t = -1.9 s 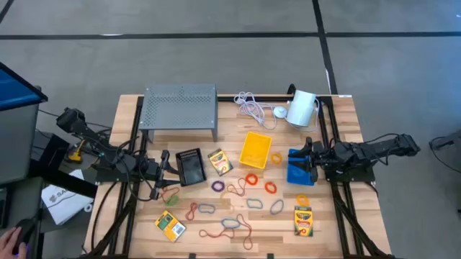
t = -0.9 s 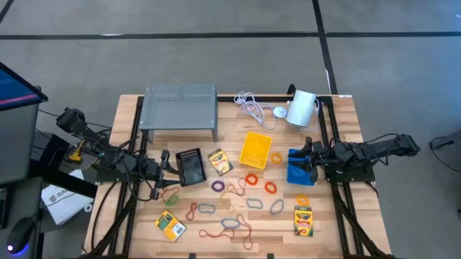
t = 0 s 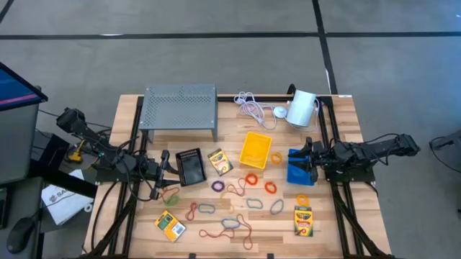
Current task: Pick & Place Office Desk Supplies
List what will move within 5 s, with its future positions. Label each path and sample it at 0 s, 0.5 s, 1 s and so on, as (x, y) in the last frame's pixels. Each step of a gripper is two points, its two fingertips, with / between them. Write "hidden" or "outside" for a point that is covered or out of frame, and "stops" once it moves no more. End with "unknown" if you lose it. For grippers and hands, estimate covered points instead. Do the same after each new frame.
robot's left gripper: (184, 176)/(183, 182) (184, 175)/(182, 182) (183, 172)/(182, 178) (185, 161)/(185, 167) (195, 160)/(194, 167) (197, 164)/(197, 170) (197, 162)/(197, 168) (197, 162)/(197, 168) (197, 161)/(197, 167) stops
robot's right gripper: (288, 162)/(288, 156) (288, 161)/(288, 156) (288, 160)/(288, 154) (292, 158)/(290, 152) (284, 164)/(283, 158) (268, 184)/(268, 178) (270, 200)/(271, 194) (267, 200)/(269, 192) (269, 192)/(270, 185) (269, 193)/(271, 186) (270, 190)/(270, 190)

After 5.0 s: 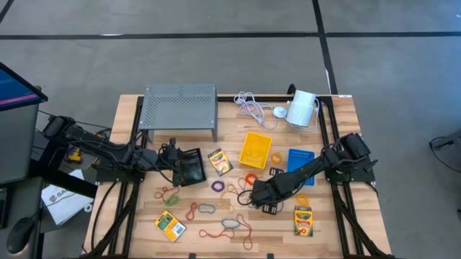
robot's right gripper: (270, 190)/(270, 190) (272, 188)/(272, 188) (276, 176)/(276, 176) (301, 163)/(301, 163) (301, 165)/(301, 165) (302, 165)/(302, 165) (302, 165)/(304, 163) (302, 165)/(304, 163) (302, 167)/(306, 160) (286, 167)/(289, 161) (277, 165)/(279, 158)

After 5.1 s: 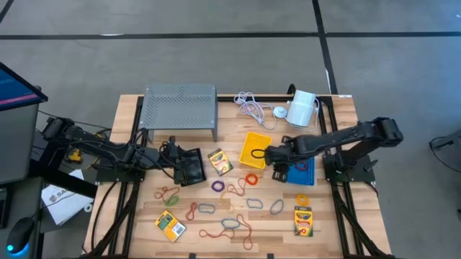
orange coiled hair tie: hidden hidden hidden hidden hidden hidden hidden hidden (287, 156) (298, 165) hidden
robot's right gripper: (276, 165)/(278, 157) (273, 162)/(274, 155) (276, 164)/(277, 157) (275, 167)/(276, 160) (275, 163)/(276, 161) (276, 162)/(276, 162) (278, 161)/(278, 161) (279, 156)/(279, 156) (292, 160)/(292, 160) (301, 170)/(301, 170) (304, 173)/(304, 173)

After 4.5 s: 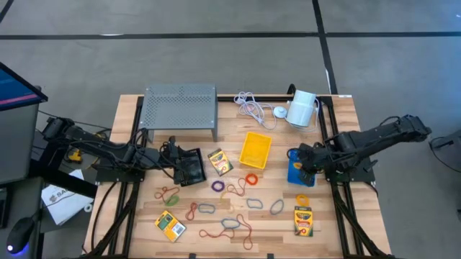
orange coiled hair tie: (298, 165) hidden hidden hidden hidden hidden hidden (301, 178) stops
robot's right gripper: (301, 170)/(301, 170) (304, 173)/(304, 173) (303, 173)/(303, 173) (303, 174)/(303, 174) (303, 175)/(303, 174) (301, 176)/(305, 170) (302, 171)/(307, 165) (314, 196)/(320, 192) (311, 220)/(318, 217) (295, 224)/(301, 222) (295, 224)/(299, 221)

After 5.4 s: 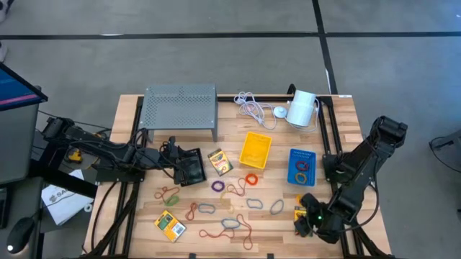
yellow and red crayon box: (303, 221) (303, 221) (303, 221) (303, 221) (302, 224) (298, 226) (294, 226) (290, 226) stops
robot's right gripper: (296, 226)/(301, 223) (306, 227)/(312, 224) (308, 228)/(315, 224) (308, 225)/(315, 221) (305, 227)/(311, 224) (305, 225)/(306, 225) (303, 227)/(303, 227) (299, 220)/(299, 220) (294, 223)/(295, 222) (288, 225)/(297, 218) (288, 227)/(298, 220)

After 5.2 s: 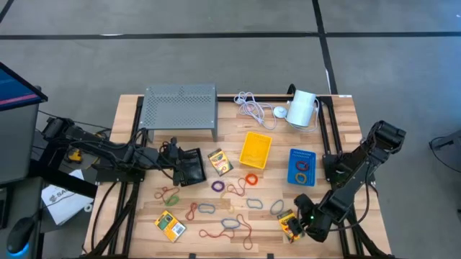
yellow and red crayon box: (290, 226) (290, 226) (290, 226) (290, 226) (290, 225) (288, 221) (286, 217) (286, 217) (286, 217) (284, 216) (282, 216)
robot's right gripper: (289, 227)/(300, 222) (287, 230)/(299, 224) (290, 227)/(302, 221) (290, 229)/(302, 222) (291, 226)/(303, 219) (288, 219)/(300, 212) (286, 212)/(296, 204) (285, 212)/(295, 204) (285, 212)/(293, 206) (285, 210)/(289, 207) (287, 208)/(287, 208)

